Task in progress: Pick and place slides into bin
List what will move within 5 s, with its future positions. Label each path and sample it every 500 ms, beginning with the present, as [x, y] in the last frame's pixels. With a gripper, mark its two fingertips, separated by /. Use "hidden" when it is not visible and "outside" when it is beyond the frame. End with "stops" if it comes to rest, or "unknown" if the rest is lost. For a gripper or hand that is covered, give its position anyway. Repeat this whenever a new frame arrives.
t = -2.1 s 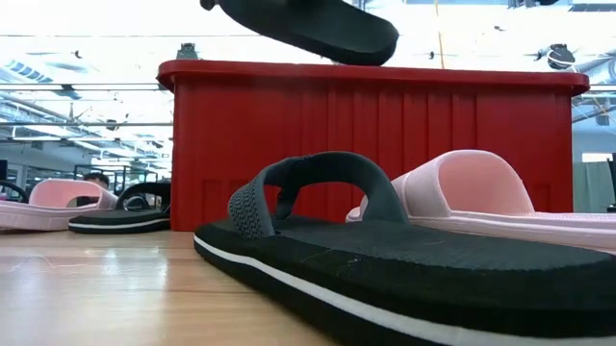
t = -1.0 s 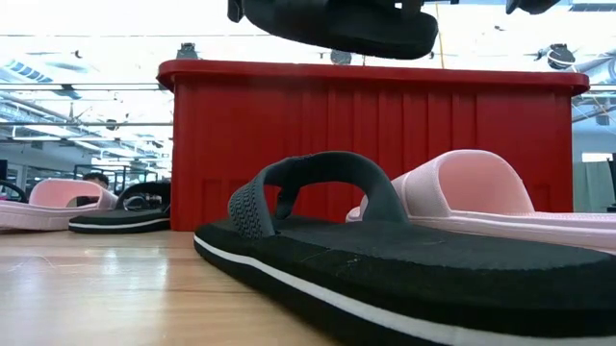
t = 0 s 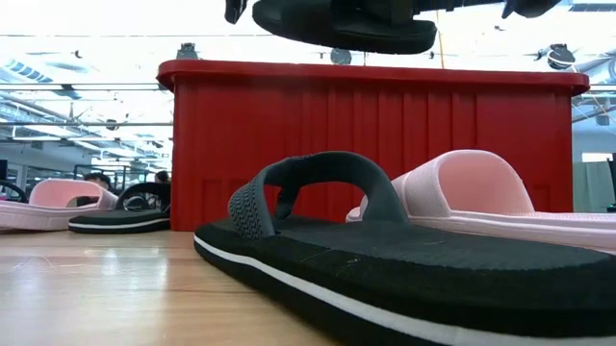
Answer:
black slide sandal: [345, 19] [371, 67] hidden hidden hidden hidden hidden hidden hidden hidden hidden
robot's right gripper: [350, 5]/[350, 5] [380, 50]/[380, 50] [414, 108]/[414, 108] [422, 139]/[422, 139] [423, 163]/[423, 163] [417, 163]/[417, 163] [411, 168]/[411, 167] [410, 169]/[413, 168] [407, 171]/[417, 167] [410, 178]/[420, 174] [410, 181]/[418, 175]

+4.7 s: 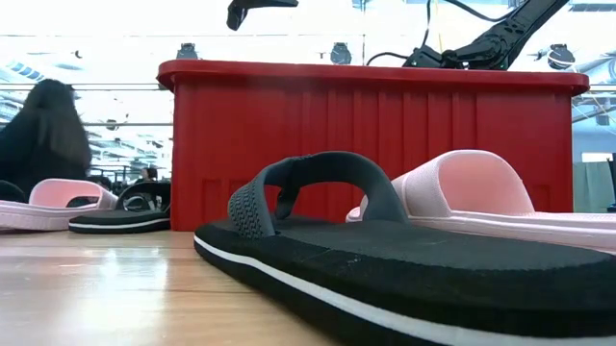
robot's left gripper: [298, 0]/outside outside outside outside outside outside outside outside outside outside [251, 19]/[256, 1]
robot's right gripper: [405, 179]/[416, 174] [409, 183]/[414, 176] [405, 185]/[406, 178] [407, 186]/[404, 176] [413, 192]/[410, 182] [408, 188]/[407, 184] [395, 186]/[394, 185] [393, 187]/[392, 184] [395, 188]/[391, 178] [398, 148]/[398, 140] [402, 71]/[403, 66]

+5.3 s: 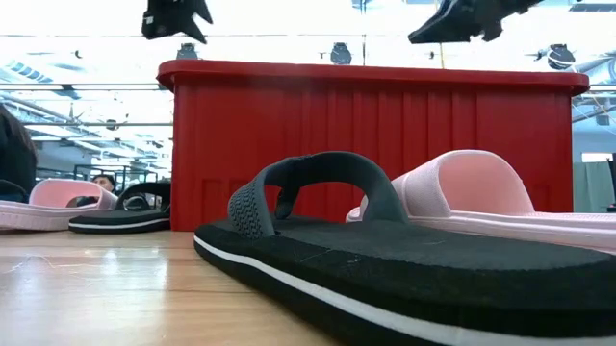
pink slide sandal: [479, 205] [479, 205] [479, 205] [479, 205] [478, 205] [474, 206] [470, 206] [468, 183] [461, 95] [428, 82] [394, 69]
black flip-flop with white stripe: [409, 258] [409, 258] [409, 258] [409, 258] [409, 258] [407, 258] [405, 258] [402, 258] [394, 258] stops
robot's left gripper: [205, 43]/[211, 27] [165, 47]/[169, 30] [164, 48]/[167, 31] [162, 44]/[162, 28] [162, 44]/[162, 28] [163, 44]/[162, 27] [163, 44]/[162, 27] [163, 44]/[162, 28] [163, 44]/[161, 28] [168, 41]/[166, 24] [187, 28]/[184, 9]
robot's right gripper: [410, 44]/[408, 41] [453, 50]/[438, 47] [512, 93]/[480, 85] [514, 113]/[476, 104] [503, 149]/[463, 136] [482, 194]/[453, 176] [453, 186]/[447, 183] [446, 174]/[445, 174] [423, 49]/[423, 49] outside outside

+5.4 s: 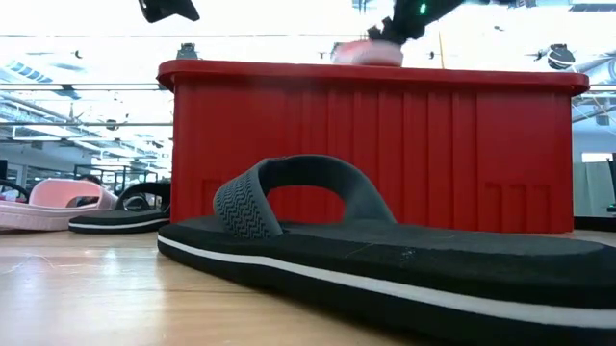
robot's left gripper: [199, 17]/outside outside outside outside outside outside outside outside outside outside outside
robot's right gripper: [375, 52]/[375, 52] [376, 112]/[376, 112] [378, 147]/[378, 147] [377, 155]/[377, 155] [375, 160]/[378, 156] [366, 153]/[373, 143] [357, 136]/[363, 125] [365, 96]/[373, 86] [391, 37]/[400, 30] outside [484, 65]/[476, 67]

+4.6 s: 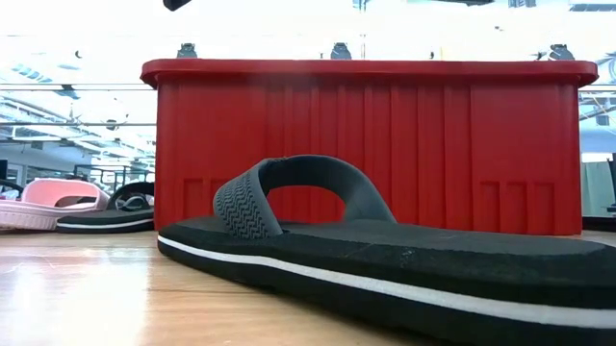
robot's left gripper: outside outside outside [184, 27]/[183, 8] [67, 85]/[60, 82] [54, 137]/[50, 144] [66, 154]/[67, 159] [54, 168]/[63, 174] [63, 177]/[69, 183] [79, 175]/[81, 183] [76, 183]/[77, 191]
robot's right gripper: outside [470, 84]/[467, 84] [432, 96]/[432, 96] [426, 82]/[426, 82] [441, 19]/[441, 19] outside outside outside outside outside outside

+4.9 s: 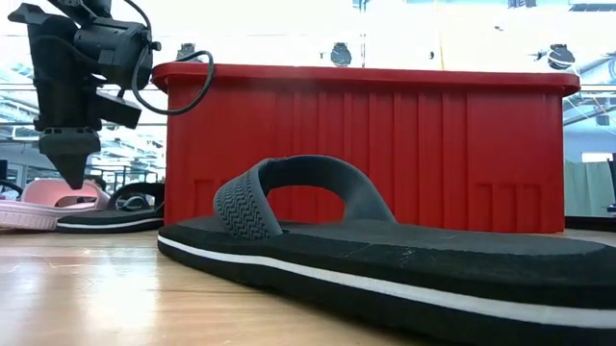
pink slide sandal: [52, 206] [55, 205] [55, 204] [56, 203] [55, 204] [54, 205] [54, 206] [54, 206] [55, 199] [62, 159] [69, 120]
black flip-flop with white stripe: [119, 212] [126, 212] [131, 212] stops
robot's left gripper: [75, 184]/[76, 191] [79, 180]/[82, 189] [78, 189]/[79, 192] [80, 184]/[80, 184] [77, 183]/[78, 188] [78, 187]/[81, 198] [77, 186]/[80, 197] [74, 187]/[76, 198] [69, 196]/[69, 197] [62, 179]/[62, 179] [69, 135]/[69, 135]

